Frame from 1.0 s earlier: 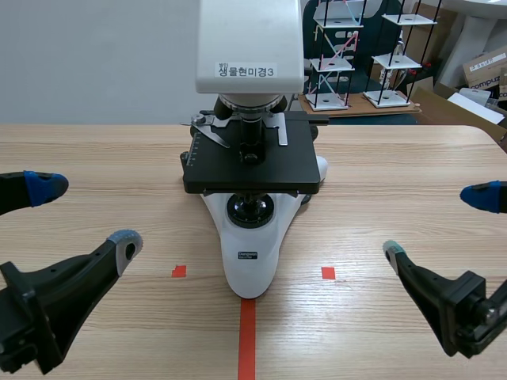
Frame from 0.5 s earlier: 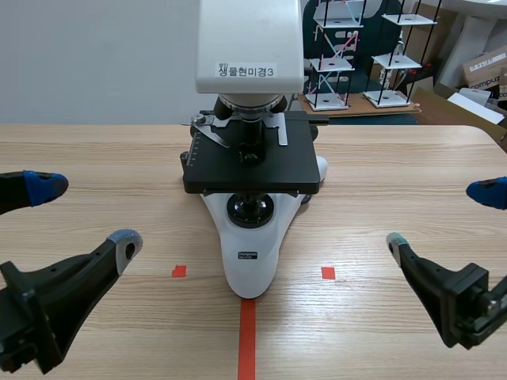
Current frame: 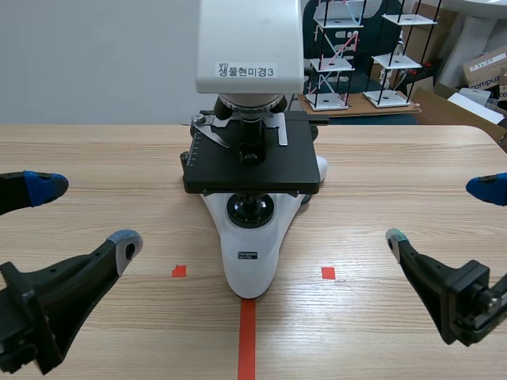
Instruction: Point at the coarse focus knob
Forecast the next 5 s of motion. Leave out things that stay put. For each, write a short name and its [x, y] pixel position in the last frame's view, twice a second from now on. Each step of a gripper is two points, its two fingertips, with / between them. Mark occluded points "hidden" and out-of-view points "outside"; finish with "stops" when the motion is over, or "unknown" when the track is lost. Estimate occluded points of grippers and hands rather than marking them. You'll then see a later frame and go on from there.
robot's right gripper: [409, 235]/[486, 191] [409, 235]/[486, 191] [463, 206]/[463, 206] [494, 129]/[494, 128] [504, 100]/[504, 100] [450, 84]/[451, 84] [407, 75]/[408, 75] [371, 62]/[372, 62] [363, 70]/[364, 70] stops

